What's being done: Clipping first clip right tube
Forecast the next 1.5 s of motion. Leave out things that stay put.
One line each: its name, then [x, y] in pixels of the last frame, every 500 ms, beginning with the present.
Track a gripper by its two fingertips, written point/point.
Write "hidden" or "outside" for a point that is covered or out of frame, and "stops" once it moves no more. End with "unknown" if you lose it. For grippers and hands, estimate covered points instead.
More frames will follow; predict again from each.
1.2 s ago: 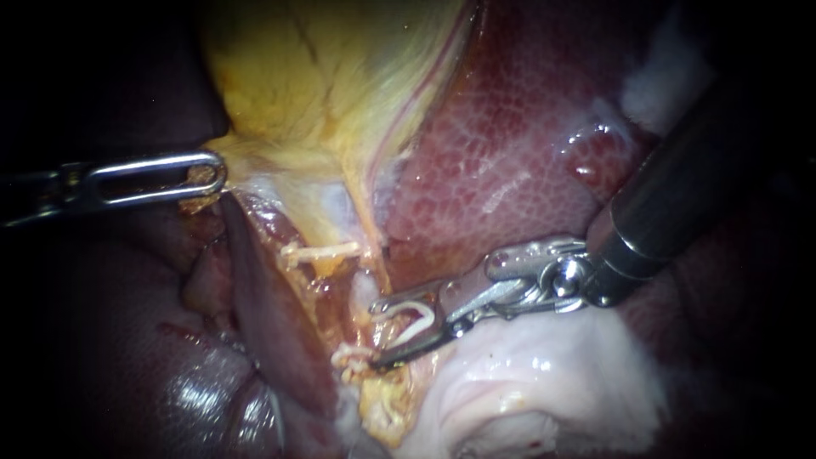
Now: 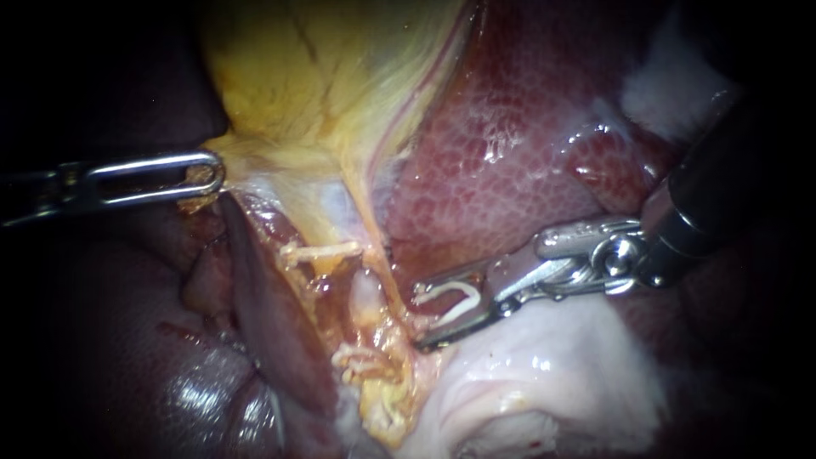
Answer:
white surgical clip: [449, 303] [411, 316] [404, 340] [401, 357]
right gripper: [417, 288]/[418, 346] [378, 299]/[377, 356] [370, 323]/[373, 379] [367, 347]/[368, 390]

